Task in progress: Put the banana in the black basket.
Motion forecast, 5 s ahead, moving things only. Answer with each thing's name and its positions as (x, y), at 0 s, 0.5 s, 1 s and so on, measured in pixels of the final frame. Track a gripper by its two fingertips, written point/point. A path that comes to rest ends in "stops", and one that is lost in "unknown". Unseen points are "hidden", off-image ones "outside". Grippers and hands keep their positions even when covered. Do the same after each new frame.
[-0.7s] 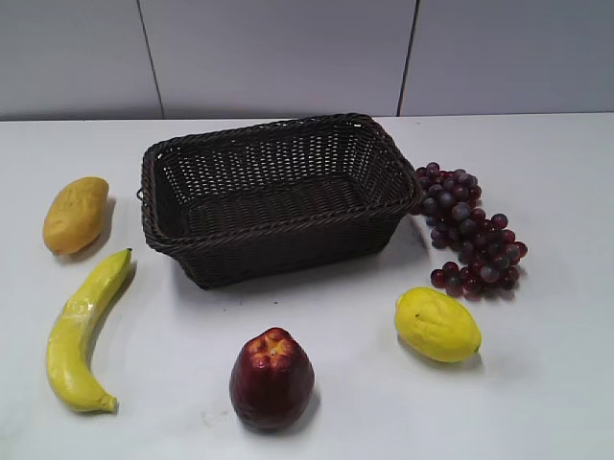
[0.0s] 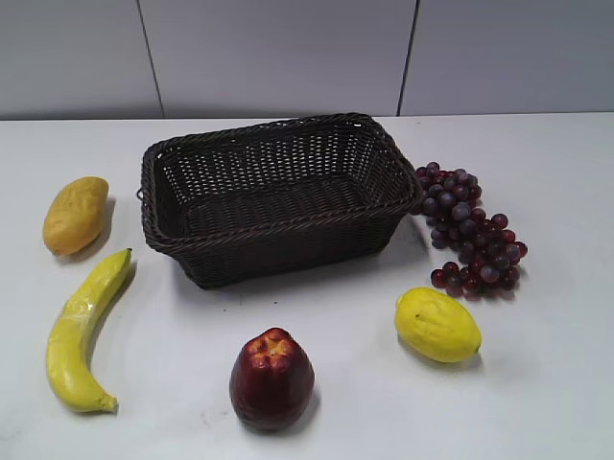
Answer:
yellow banana: (81, 332) (81, 332) (81, 332) (81, 332) (80, 332) (63, 330) (60, 210) (124, 41) (224, 115) (273, 189) (279, 193)
robot's left gripper: outside outside outside outside/(54, 276) (47, 327)/(100, 348) (63, 330)/(88, 341) (15, 214)/(42, 228) outside (248, 85)/(262, 108) (244, 107)/(274, 148) (125, 56)/(177, 93)

